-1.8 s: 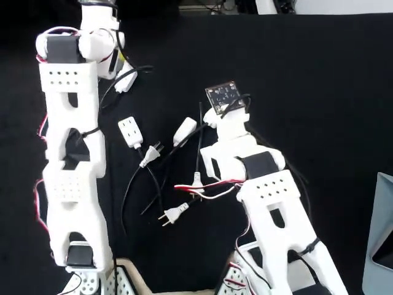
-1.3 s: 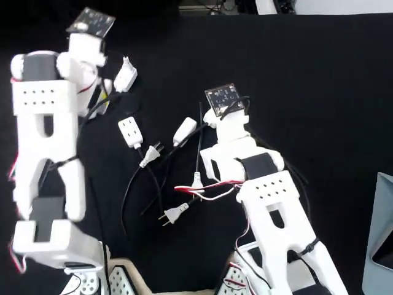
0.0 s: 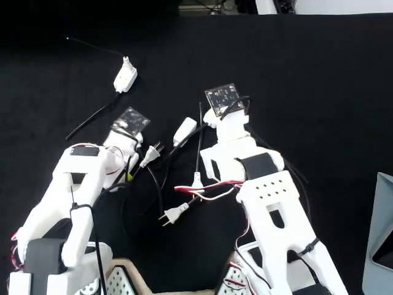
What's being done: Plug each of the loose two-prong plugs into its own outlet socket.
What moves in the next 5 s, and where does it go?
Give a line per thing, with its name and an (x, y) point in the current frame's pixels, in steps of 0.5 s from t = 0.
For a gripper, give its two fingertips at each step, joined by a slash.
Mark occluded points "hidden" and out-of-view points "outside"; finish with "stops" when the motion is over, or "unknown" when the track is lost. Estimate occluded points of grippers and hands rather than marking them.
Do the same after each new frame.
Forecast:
white two-prong plug with black cord: (174, 214) (174, 214) (174, 214) (174, 214) (174, 214) (174, 214) (175, 214) (176, 214) (179, 217) (183, 219) (185, 221)
white two-prong plug with black cord: (197, 184) (197, 184) (197, 184) (197, 184) (197, 184) (197, 184) (196, 185) (195, 189) (212, 195) (234, 201) (251, 206)
white outlet socket with black cord: (184, 133) (184, 133) (184, 133) (184, 133) (184, 133) (184, 133) (184, 133) (186, 136) (189, 137) (192, 138) (195, 139)
left gripper: (123, 174)/(131, 177) (114, 163)/(124, 166) (103, 168)/(111, 170) (104, 171)/(111, 173) stops
right gripper: (216, 154)/(228, 149) (211, 159)/(226, 154) (200, 172)/(216, 166) (192, 178)/(208, 171) (193, 179)/(208, 172) (196, 174)/(212, 167) (191, 182)/(207, 175) (190, 188)/(202, 182) (206, 192)/(218, 187) (227, 195)/(240, 191) (244, 198)/(257, 195)

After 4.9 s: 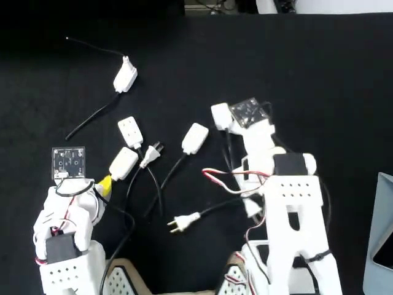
right gripper: (244, 198)/(257, 195) (243, 199)/(259, 196) (241, 205)/(258, 200) (229, 202)/(247, 194) (228, 199)/(245, 191) (227, 194)/(244, 185) (227, 193)/(243, 185) (227, 192)/(243, 185) (228, 192)/(243, 186) (230, 193)/(245, 187) (232, 194)/(247, 189)

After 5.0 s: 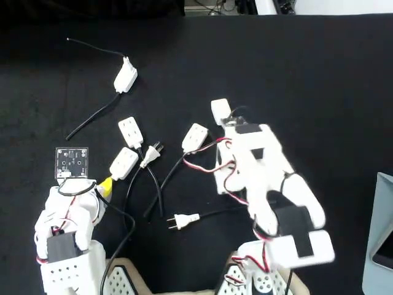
white two-prong plug with black cord: (185, 220) (185, 220) (189, 227) (195, 240) stops
left gripper: (106, 176)/(112, 178) (106, 176)/(112, 178) (106, 176)/(112, 178) (106, 176)/(112, 178) (106, 176)/(112, 178) (106, 176)/(112, 178) (105, 175)/(112, 177) (105, 174)/(111, 176) (124, 184)/(133, 188) (154, 209)/(164, 221) (180, 225)/(189, 243)
right gripper: (232, 194)/(247, 189) (256, 194)/(272, 192) (261, 189)/(277, 188) (264, 174)/(279, 173) (239, 176)/(256, 172) (227, 199)/(243, 193) (229, 192)/(245, 186) (232, 178)/(248, 173) (264, 167)/(280, 168) (283, 165)/(299, 169) (290, 166)/(306, 171)

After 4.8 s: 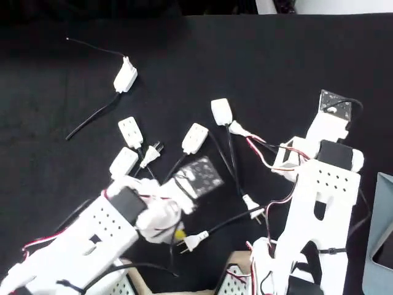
white two-prong plug with black cord: (194, 240) (194, 240) (193, 231) (186, 193) (184, 176) (185, 176) stops
white two-prong plug with black cord: (253, 206) (253, 206) (253, 206) (253, 206) (253, 206) (253, 206) (253, 206) (253, 206) (253, 206) (253, 206) (255, 192)
left gripper: (173, 221)/(183, 238) (190, 232)/(199, 250) (190, 226)/(196, 237) (183, 190)/(191, 197) (163, 170)/(175, 176) (137, 166)/(153, 172) (112, 162)/(130, 168) (94, 171)/(111, 174) (92, 177)/(108, 179) stops
right gripper: (290, 166)/(306, 171) (290, 166)/(306, 171) (290, 166)/(306, 171) (290, 166)/(306, 171) (279, 169)/(296, 173) (260, 174)/(279, 175) (241, 179)/(263, 177) (235, 184)/(257, 180) (243, 201)/(263, 195) (245, 207)/(261, 199) (249, 193)/(262, 186)

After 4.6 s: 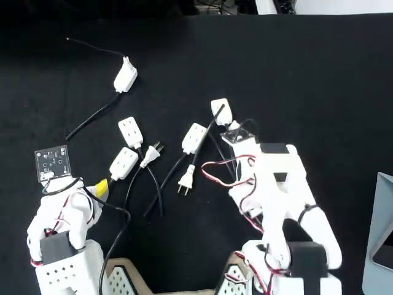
white two-prong plug with black cord: (253, 206) (256, 189) (259, 171) (256, 180) (257, 181) (260, 178) (268, 182) (272, 172) hidden hidden hidden
white outlet socket with black cord: (222, 112) (223, 111) (223, 111) (223, 109) (223, 109) (223, 109) (224, 109) (226, 109) (242, 116) (258, 116) (270, 113)
right gripper: (246, 207)/(260, 200) (249, 190)/(262, 183) (253, 172)/(264, 167) (250, 181)/(262, 176) (250, 184)/(263, 176) (254, 179)/(267, 172) (263, 184)/(274, 177) (268, 173)/(278, 167) (285, 157)/(295, 153) (284, 149)/(294, 146) (268, 148)/(279, 143)

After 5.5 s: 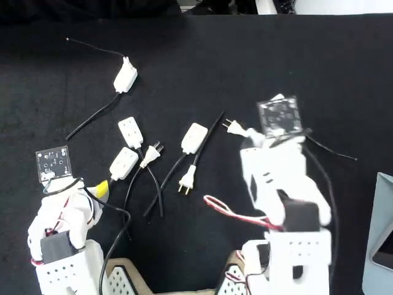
white two-prong plug with black cord: hidden hidden (235, 199) (237, 202) (237, 203) (240, 183) (208, 159) (174, 173) (162, 180) (158, 178) (144, 155)
left gripper: (92, 178)/(107, 181) (92, 178)/(107, 181) (92, 178)/(108, 181) (93, 179)/(108, 181) (93, 179)/(108, 181) (93, 179)/(108, 181) (88, 162)/(126, 159) (97, 149)/(138, 148) (117, 153)/(158, 160) (108, 152)/(150, 158) (77, 162)/(85, 159)
right gripper: (252, 146)/(263, 141) (240, 176)/(251, 171) (230, 201)/(241, 196) (232, 202)/(243, 197) (232, 202)/(243, 197) (235, 184)/(246, 179) (205, 166)/(216, 160) (171, 181)/(182, 173) (157, 186)/(168, 176) (154, 183)/(165, 173) (138, 161)/(149, 152)

